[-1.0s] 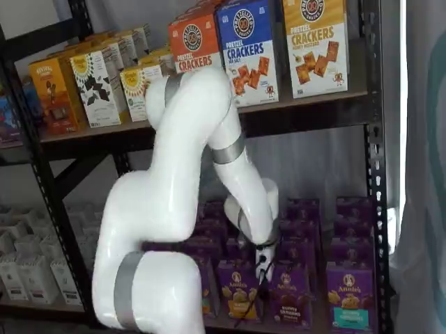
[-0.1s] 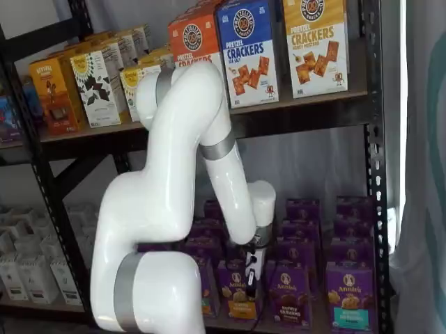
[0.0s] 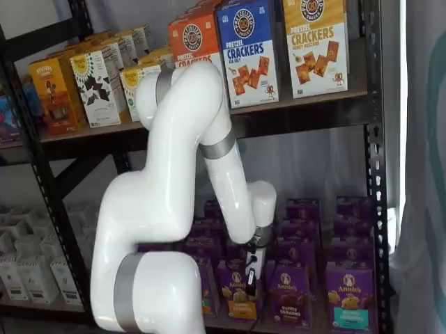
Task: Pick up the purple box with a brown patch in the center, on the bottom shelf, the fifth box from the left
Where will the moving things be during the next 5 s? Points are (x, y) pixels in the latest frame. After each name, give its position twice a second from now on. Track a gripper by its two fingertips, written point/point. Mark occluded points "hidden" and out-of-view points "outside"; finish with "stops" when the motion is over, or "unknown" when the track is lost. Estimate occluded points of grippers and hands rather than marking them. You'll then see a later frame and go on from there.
gripper: (249, 293)/(255, 266) (251, 285)/(256, 258) (257, 279)/(262, 252) (267, 280)/(271, 254) (274, 285)/(277, 261) (275, 290)/(278, 266) (274, 290)/(277, 269) (274, 286)/(276, 268) (274, 285)/(275, 270) (273, 284)/(275, 272) (273, 285)/(274, 276)

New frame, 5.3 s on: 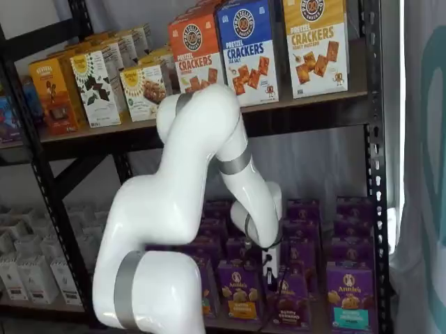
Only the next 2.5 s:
purple chocolate Bunny Grahams box: (289, 298) (282, 301) (276, 303) (268, 303) (263, 302) (254, 296)
gripper: (271, 286)/(273, 277) (268, 290)/(269, 280) (258, 290)/(259, 280) (249, 289)/(251, 279) (243, 288)/(245, 278) (233, 276)/(236, 267)

